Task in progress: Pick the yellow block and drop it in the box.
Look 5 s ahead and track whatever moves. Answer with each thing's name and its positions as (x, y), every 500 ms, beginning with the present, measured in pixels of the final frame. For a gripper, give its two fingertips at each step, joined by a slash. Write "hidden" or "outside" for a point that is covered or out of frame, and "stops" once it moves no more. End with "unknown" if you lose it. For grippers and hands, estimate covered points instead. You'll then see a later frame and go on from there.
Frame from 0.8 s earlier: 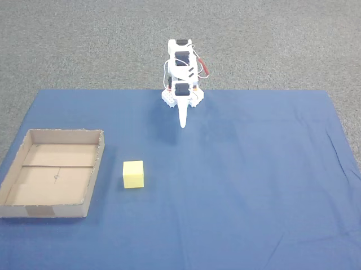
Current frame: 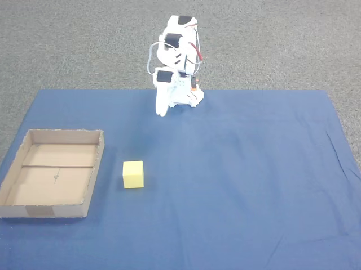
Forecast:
yellow block: (134, 174) (134, 175) (134, 175) (121, 143) (85, 119) (63, 147) (71, 170) stops
white robot gripper: (158, 114)/(162, 116) (149, 143)/(152, 139) (141, 172)/(141, 162) (122, 150)/(125, 140) (83, 122)/(91, 116) (58, 144)/(69, 141) (111, 120)/(118, 118) (167, 113)/(169, 111) (184, 127)/(184, 125) stops

